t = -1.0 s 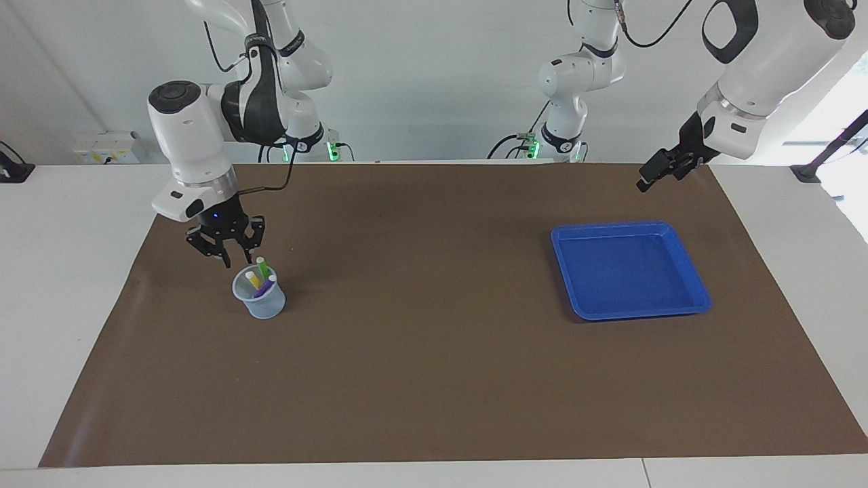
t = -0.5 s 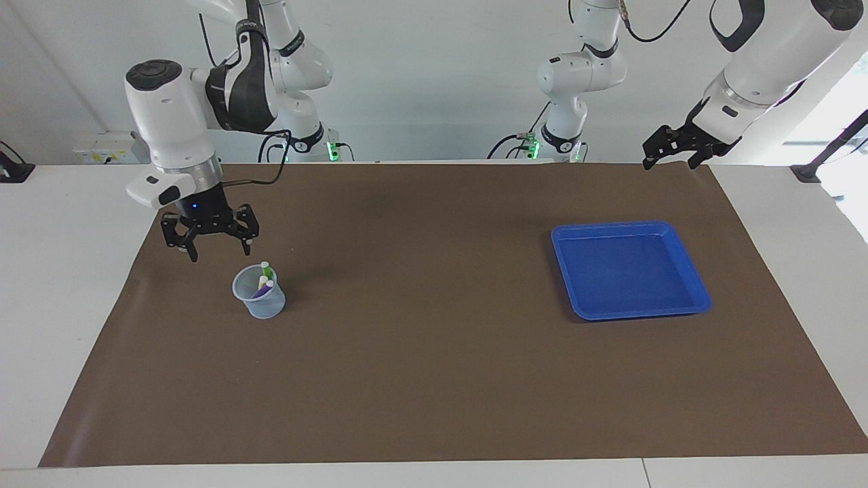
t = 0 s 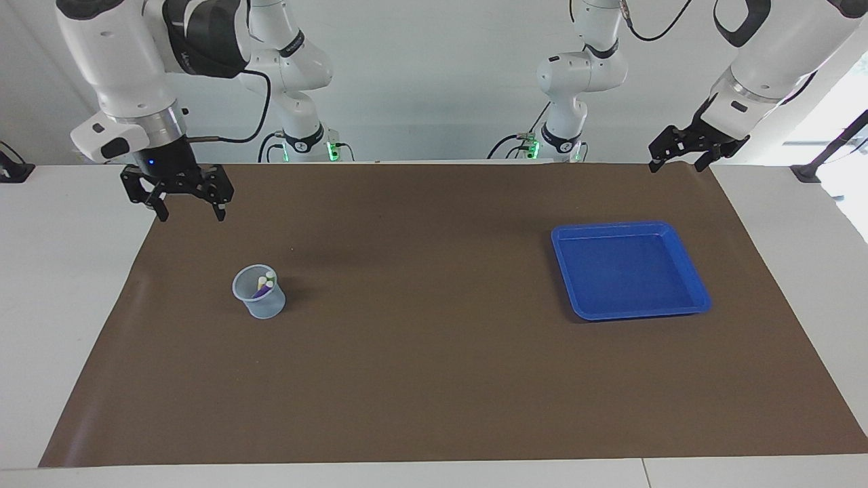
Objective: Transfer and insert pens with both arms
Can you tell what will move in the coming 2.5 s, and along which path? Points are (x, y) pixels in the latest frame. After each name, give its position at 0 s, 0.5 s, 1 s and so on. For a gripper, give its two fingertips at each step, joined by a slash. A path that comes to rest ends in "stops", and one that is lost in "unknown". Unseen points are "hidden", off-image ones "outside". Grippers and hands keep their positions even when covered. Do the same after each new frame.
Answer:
robot's right gripper: (166, 217)/(219, 216) (179, 185)/(232, 187) (192, 170)/(242, 173) (200, 171)/(249, 174) (191, 172)/(239, 176) (189, 173)/(238, 178)

